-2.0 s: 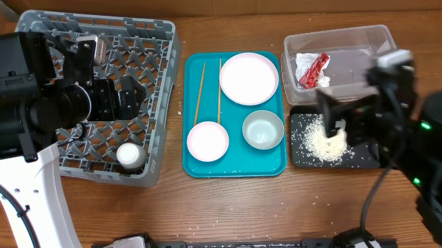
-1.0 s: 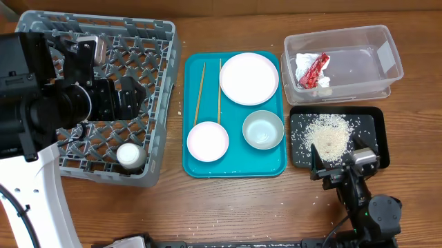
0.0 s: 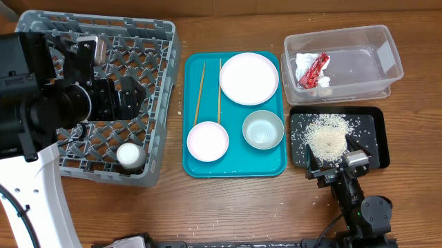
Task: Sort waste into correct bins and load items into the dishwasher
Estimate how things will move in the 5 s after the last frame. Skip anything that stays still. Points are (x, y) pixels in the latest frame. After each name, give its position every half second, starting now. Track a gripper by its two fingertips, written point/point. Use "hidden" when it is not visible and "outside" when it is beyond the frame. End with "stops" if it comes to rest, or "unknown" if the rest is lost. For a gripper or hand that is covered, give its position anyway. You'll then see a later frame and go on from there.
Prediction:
grey bowl: (263, 130) (263, 130) (263, 130) (263, 130) (263, 130) hidden hidden (117, 78) (123, 80) (129, 79) (129, 80)
robot's left gripper: (103, 94)/(145, 93) (127, 103)/(164, 97) (198, 108)/(238, 119) (231, 117)/(256, 118) (245, 134)/(245, 134) (198, 100)/(198, 100) (96, 75)/(96, 75) (103, 79)/(103, 79) (119, 79)/(121, 81) (120, 77)/(120, 77) (113, 73)/(113, 73)

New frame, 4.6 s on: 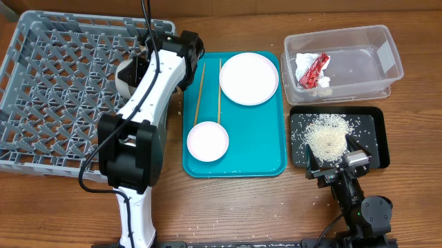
grey bowl: (131, 79) (129, 81) (128, 82) (127, 83) (147, 95) hidden (147, 95) hidden hidden (147, 95) (147, 95)
small pink bowl: (208, 141) (208, 141) (208, 141) (208, 141) (208, 141) (208, 141) (206, 145) hidden hidden (86, 86) (98, 87)
robot's left gripper: (119, 76)/(119, 76) (113, 74)/(113, 74) (108, 80)/(108, 80) (113, 87)/(139, 95) (146, 70)/(189, 65) (169, 125)/(198, 124) (180, 147)/(193, 146) (179, 133)/(179, 133) (96, 84)/(96, 84) (75, 88)/(75, 88) (85, 87)/(85, 87)

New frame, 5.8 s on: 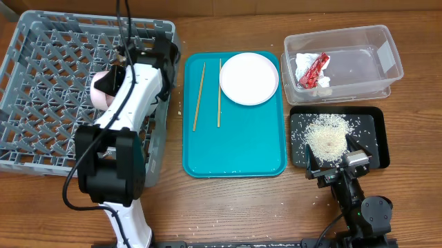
small pink bowl: (106, 90) (109, 93) (112, 94) (112, 94) (112, 95) (112, 96) (122, 98) (128, 96) (128, 96) (128, 96) (122, 96)
robot's left gripper: (97, 86)/(97, 86) (114, 85)/(150, 89) (197, 78)/(216, 78) (152, 78)/(153, 78) (107, 84)/(107, 83) (117, 100)/(117, 100) (129, 88)/(134, 86) (128, 108)/(132, 107) (131, 102)/(135, 101) (131, 94)/(136, 93) (136, 95)/(139, 94)

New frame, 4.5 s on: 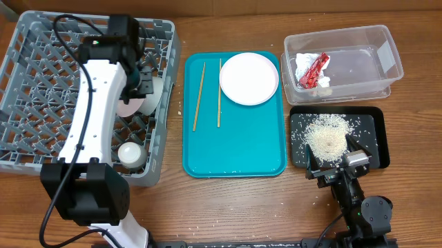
wooden chopstick: (220, 93) (220, 93) (220, 93) (220, 93) (220, 93) (203, 84) (149, 65) (101, 75) (108, 93) (111, 96) (113, 97)
robot's left gripper: (131, 94)/(136, 93) (136, 95)/(139, 94) (144, 97)/(150, 97) (196, 96)/(213, 96) (211, 112)/(223, 112) (207, 122)/(207, 122) (136, 98)/(136, 98) (102, 104)/(102, 104) (105, 119)/(106, 119) (92, 92)/(131, 91) (165, 90)/(185, 93)

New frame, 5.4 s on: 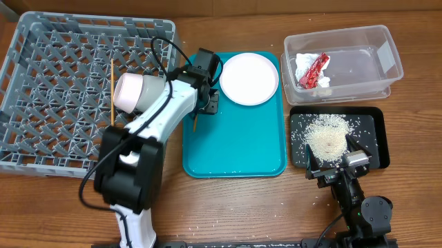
wooden chopstick: (199, 97) (193, 95) (126, 75) (113, 99) (114, 132) hidden (114, 132) stops
pink plate: (249, 79) (249, 79) (249, 79) (249, 79) (249, 79) (249, 79) (249, 84) (249, 107) hidden hidden (68, 75)
robot's left gripper: (195, 104)/(208, 105) (201, 115)/(201, 115) (120, 91)/(120, 91) (86, 120)/(105, 118) (113, 79)/(135, 78) (206, 70)/(223, 72) (217, 100)/(231, 96) (213, 107)/(213, 107) (100, 72)/(100, 72) (28, 71)/(28, 71) (34, 77)/(34, 77)

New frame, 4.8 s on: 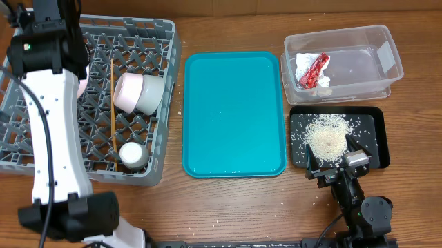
pink plate: (62, 70) (77, 83) (82, 88) (86, 91) stops
robot's left gripper: (25, 72)/(25, 72) (46, 82)/(46, 82) (42, 80)/(77, 80) (47, 76)/(100, 67) (73, 114)/(128, 111) (69, 89)/(127, 91) (118, 130)/(162, 137) (134, 137)/(172, 144) (139, 142)/(175, 149) stops

